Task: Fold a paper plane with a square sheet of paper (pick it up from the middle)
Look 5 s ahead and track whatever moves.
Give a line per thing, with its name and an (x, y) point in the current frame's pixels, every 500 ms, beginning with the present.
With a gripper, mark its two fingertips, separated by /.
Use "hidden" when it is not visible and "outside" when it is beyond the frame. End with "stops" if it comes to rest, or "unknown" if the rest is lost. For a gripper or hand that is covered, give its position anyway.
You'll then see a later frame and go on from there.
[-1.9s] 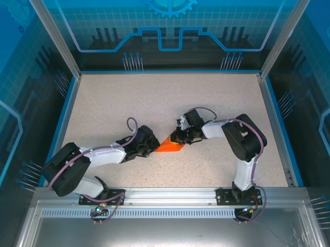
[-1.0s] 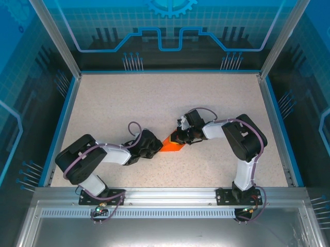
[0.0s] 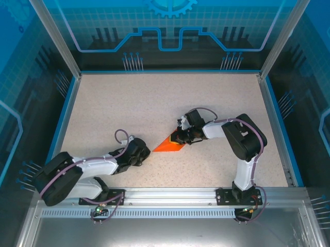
robot's left gripper: (147, 151)/(147, 151) (159, 144)/(159, 144) (159, 148)/(159, 147) stops
robot's right gripper: (171, 142)/(171, 142) (171, 142)/(171, 142) (171, 141)/(171, 141) (168, 143)/(168, 143) (163, 144)/(163, 144) (168, 143)/(168, 143) (193, 132)/(193, 132) (173, 140)/(173, 140) (161, 144)/(161, 144) (161, 146)/(161, 146) (165, 145)/(165, 145)

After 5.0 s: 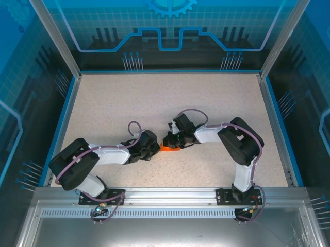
orange folded paper: (174, 141) (174, 141) (174, 141) (174, 141) (174, 141) (175, 133) (175, 124) (175, 117) (172, 113) (170, 113) (169, 116)
robot's left gripper: (157, 148)/(157, 148) (157, 148)/(157, 148) (159, 139)/(168, 135) (149, 130)/(165, 123) (147, 131)/(162, 124) (144, 132)/(158, 124) (144, 133)/(158, 125) (149, 128)/(158, 118) (160, 120)/(164, 111) (164, 122)/(167, 115) (165, 120)/(166, 119)
robot's right gripper: (164, 145)/(164, 145) (190, 134)/(190, 134) (193, 130)/(198, 134) (179, 135)/(185, 141) (175, 133)/(178, 136) (172, 133)/(174, 135) (175, 135)/(175, 136) (178, 106)/(178, 106) (175, 108)/(175, 108) (171, 110)/(171, 110) (171, 111)/(171, 112)

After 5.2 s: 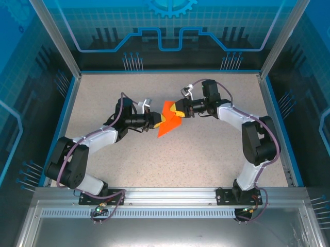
orange folded paper: (169, 117) (154, 115) (147, 121) (150, 124) (153, 128) (156, 130) (160, 130) (163, 130) stops
robot's left gripper: (165, 121)/(166, 120) (149, 118)/(150, 118) (144, 126)/(147, 126) (148, 125)/(162, 120) (123, 130)/(138, 121) (124, 130)/(138, 121) (128, 133)/(141, 123) (137, 141)/(147, 129) (148, 141)/(157, 130) (153, 140)/(160, 131) (158, 136)/(163, 131)
robot's right gripper: (171, 110)/(172, 113) (188, 106)/(197, 111) (192, 113)/(203, 117) (176, 125)/(186, 126) (149, 136)/(156, 135) (153, 141)/(159, 140) (164, 138)/(171, 135) (163, 134)/(170, 134) (166, 132)/(173, 134) stops

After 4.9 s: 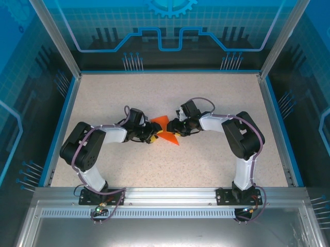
robot's left gripper: (157, 137)/(162, 131) (161, 133)/(162, 133) (163, 131)/(163, 131) (162, 132)/(162, 132) (162, 132)/(162, 132) (159, 131)/(161, 129) (148, 122)/(151, 117) (158, 132)/(160, 130) (158, 135)/(159, 133) (157, 136)/(159, 134) (158, 137)/(159, 136)
robot's right gripper: (167, 131)/(173, 133) (168, 131)/(174, 133) (166, 136)/(175, 129) (166, 140)/(172, 132) (165, 135)/(167, 131) (165, 133)/(166, 132) (166, 131)/(167, 131) (166, 134)/(166, 134) (163, 137)/(163, 137) stops

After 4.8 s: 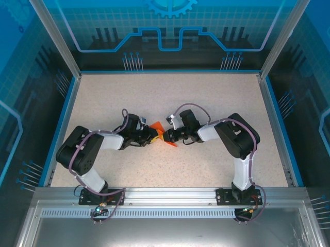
robot's right gripper: (162, 138)/(162, 137) (162, 138)/(163, 138) (161, 138)/(163, 138) (163, 138)/(163, 138) (165, 138)/(165, 138) (164, 138)/(164, 138) (165, 138)/(165, 138) (165, 137)/(167, 137) (168, 140)/(170, 140) stops

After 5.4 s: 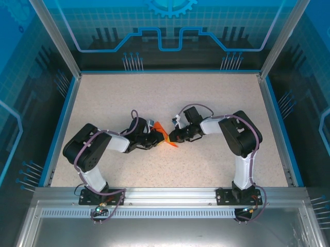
robot's right gripper: (168, 141)/(168, 141) (168, 141)/(169, 141) (169, 141)/(169, 142) (171, 144)/(172, 144) (172, 145)/(172, 145) (172, 145)/(174, 145) (173, 146)/(174, 146) (175, 141)/(176, 141) (171, 146)/(171, 146) stops

